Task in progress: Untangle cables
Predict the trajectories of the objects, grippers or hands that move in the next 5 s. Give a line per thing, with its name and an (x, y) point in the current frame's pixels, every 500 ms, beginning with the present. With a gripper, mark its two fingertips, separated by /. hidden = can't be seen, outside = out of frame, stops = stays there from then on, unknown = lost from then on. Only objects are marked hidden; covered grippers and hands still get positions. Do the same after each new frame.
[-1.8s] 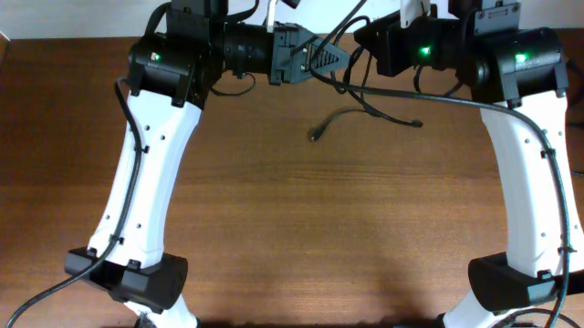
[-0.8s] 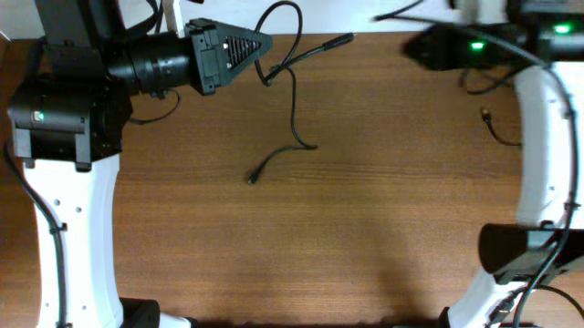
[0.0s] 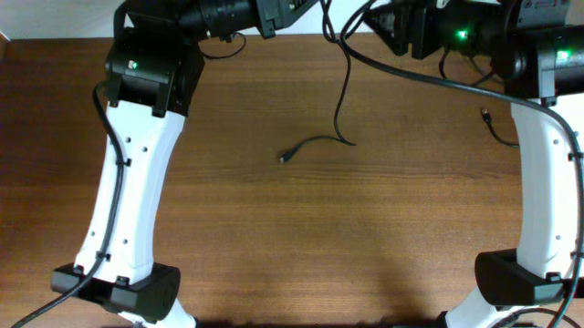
black cable: (334, 86) (351, 91) (358, 95) (506, 153) (547, 213) (557, 204) (551, 213) (544, 222) (538, 231) stops
robot's left gripper: outside outside outside outside/(345, 6) (287, 0)/(335, 9) (285, 7)/(332, 13) (285, 8)/(332, 13) (285, 9)/(332, 15) (284, 14)/(331, 23) (285, 11)/(331, 21) (277, 10)/(325, 21)
robot's right gripper: (365, 17)/(388, 6) (362, 9)/outside (399, 4)/(399, 4) outside outside outside outside outside outside (449, 9)/outside (412, 228)/(466, 172)

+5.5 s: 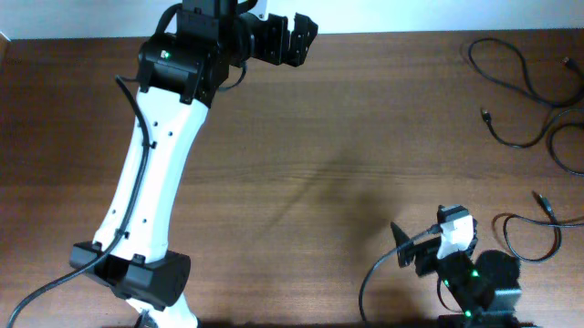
robot's left gripper: (268, 15)/(317, 28) (267, 10)/(316, 26) (266, 9)/(315, 25) (267, 5)/(316, 21) outside (129, 151)/(203, 165) (174, 192)/(223, 206) (170, 195)/(219, 206) (169, 195)/(218, 206) (169, 195)/(218, 206) (162, 196)/(212, 204)
robot's right gripper: (394, 221)/(437, 206) (398, 212)/(441, 203) (399, 213)/(443, 204) (403, 209)/(450, 199) (403, 209)/(450, 199) (403, 209)/(450, 199) (403, 209)/(450, 199) (403, 209)/(450, 199) (428, 198)/(478, 197) (439, 193)/(487, 200) (439, 193)/(487, 200)

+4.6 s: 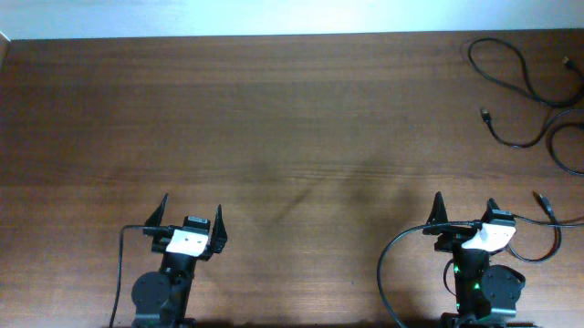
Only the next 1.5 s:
robot's left gripper: (169, 195)/(218, 206) (160, 198)/(210, 202) (153, 201)/(203, 199) (153, 201)/(203, 199)

